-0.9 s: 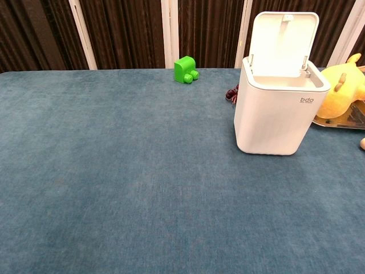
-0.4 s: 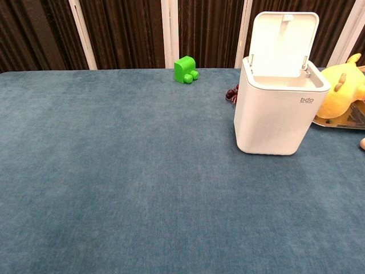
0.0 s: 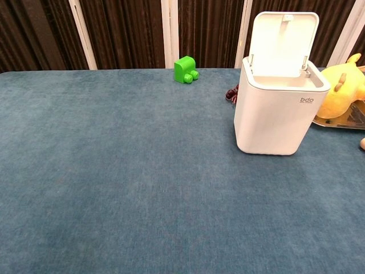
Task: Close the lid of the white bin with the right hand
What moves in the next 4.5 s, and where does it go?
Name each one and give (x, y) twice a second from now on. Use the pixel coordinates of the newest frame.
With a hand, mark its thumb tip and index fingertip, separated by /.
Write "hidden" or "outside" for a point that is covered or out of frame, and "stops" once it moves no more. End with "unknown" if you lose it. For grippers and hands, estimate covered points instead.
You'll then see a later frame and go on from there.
white bin lid: (283, 45) (283, 45) (283, 45) (283, 44) (286, 45) (285, 52) (284, 64) (283, 73) stops
right hand: outside outside (332, 22)/(334, 2) (320, 24)/(317, 6) (316, 33)/(302, 18) (316, 41)/(295, 34) (319, 68)/(292, 61) (320, 87)/(289, 80) (323, 85)/(293, 70) (341, 79)/(311, 27)

